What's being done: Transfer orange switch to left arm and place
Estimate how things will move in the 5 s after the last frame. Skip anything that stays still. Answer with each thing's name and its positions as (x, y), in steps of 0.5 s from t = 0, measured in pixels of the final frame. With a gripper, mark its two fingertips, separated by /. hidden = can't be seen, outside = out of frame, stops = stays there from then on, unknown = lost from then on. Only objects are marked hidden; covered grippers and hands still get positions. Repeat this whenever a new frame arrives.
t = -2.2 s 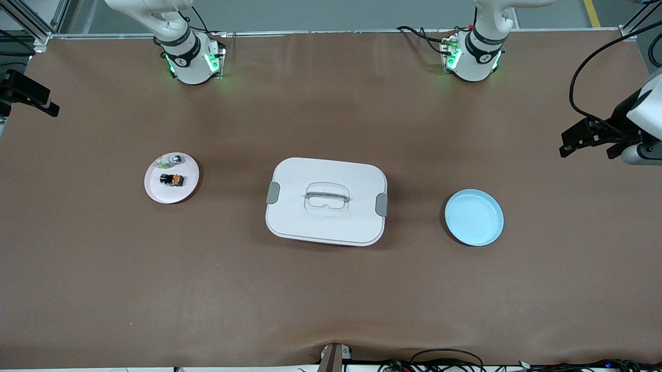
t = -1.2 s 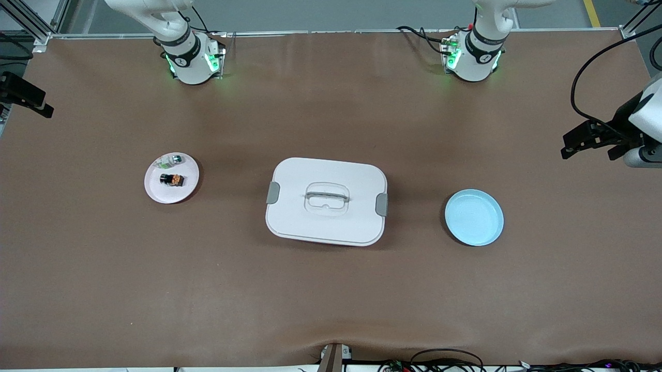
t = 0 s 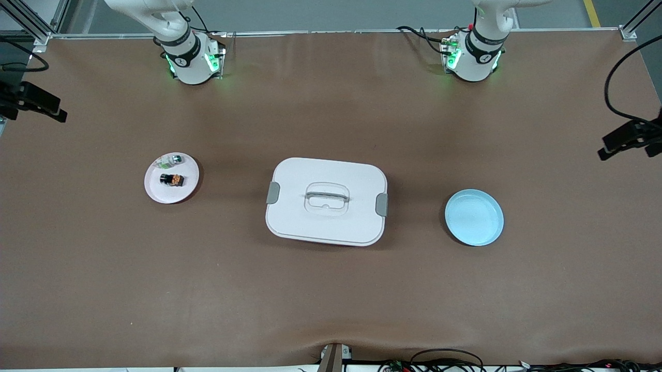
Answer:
robot's left gripper: (603, 157)/(646, 154) (616, 157)/(659, 152) (578, 181)/(620, 180) (572, 192)/(612, 190) (573, 194)/(613, 192) (574, 194)/(614, 192) (575, 194)/(615, 192) (573, 194)/(613, 192) (561, 194)/(600, 193) (532, 190)/(568, 193) (507, 189)/(540, 195)
robot's right gripper: (20, 116)/(65, 118) (64, 142)/(102, 145) (102, 156)/(134, 159) (131, 163)/(160, 166) (148, 169)/(176, 172) (158, 177)/(184, 180) (156, 178)/(183, 180) (154, 176)/(181, 178) (155, 178)/(182, 180) stops

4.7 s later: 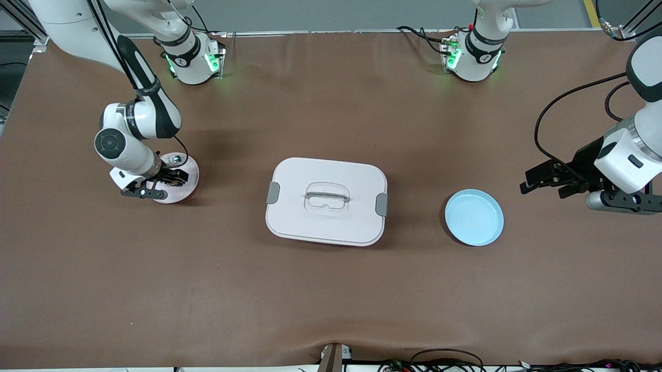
orange and black switch: (172, 180) (172, 180) (167, 176) (173, 172) (198, 169) (237, 167) (288, 190) (327, 196) (361, 199) (373, 193) (374, 191)
robot's left gripper: (522, 190)/(557, 195) (495, 186)/(528, 193) (469, 178)/(502, 188) (448, 173)/(476, 182) (438, 177)/(462, 186) (413, 184)/(435, 191) (386, 187)/(407, 194) (370, 190)/(390, 195) (364, 190)/(385, 195) (364, 189)/(385, 196) (366, 193)/(374, 196)
robot's right gripper: (156, 179)/(182, 181) (159, 180)/(179, 182) (154, 177)/(174, 179) (155, 165)/(175, 172) (188, 159)/(205, 173) (232, 153)/(243, 175) (286, 171)/(290, 199) (340, 187)/(338, 217) (364, 177)/(362, 206) (376, 172)/(374, 201) (377, 171)/(375, 201)

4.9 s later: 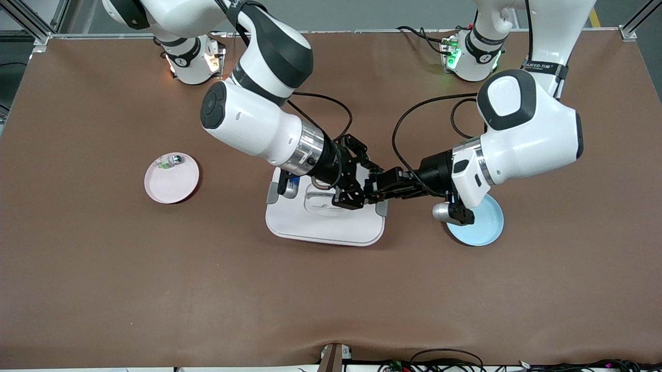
orange and black switch: (374, 191) (374, 191) (395, 189) (449, 188) (501, 190) (512, 200) (502, 208) (488, 212) (479, 217) stops
robot's left gripper: (365, 192)/(376, 196) (366, 193)/(374, 196) (385, 195)/(393, 198) (445, 188)/(454, 191) (499, 198)/(510, 199) (507, 212)/(518, 212) (494, 217)/(504, 215) (487, 221)/(495, 216) (482, 230)/(487, 222) (481, 228)/(483, 219) (483, 224)/(485, 215)
robot's right gripper: (377, 171)/(375, 201) (377, 171)/(375, 201) (367, 170)/(364, 209) (312, 181)/(317, 219) (219, 156)/(241, 185) (166, 152)/(202, 165) (101, 147)/(144, 149) (67, 138)/(112, 139) (42, 124)/(86, 125) (43, 121)/(86, 122) (57, 129)/(98, 129)

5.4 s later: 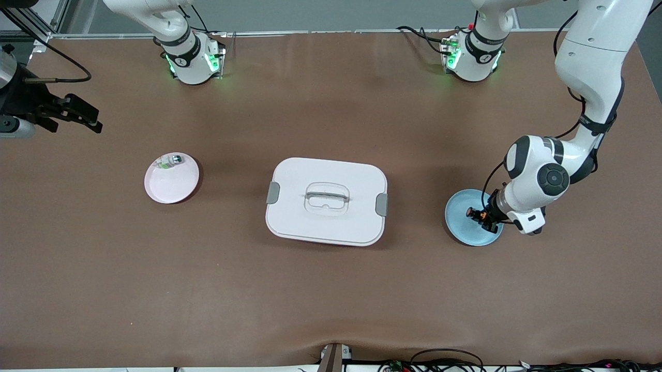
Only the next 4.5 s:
robot's left gripper: (482, 223)/(484, 214) (484, 233)/(490, 209) (490, 236)/(509, 218) (501, 239)/(530, 234) (518, 239)/(550, 239) (547, 206)/(583, 212) (572, 189)/(611, 191) (583, 183)/(625, 186) (573, 172)/(616, 175) (580, 155)/(623, 156)

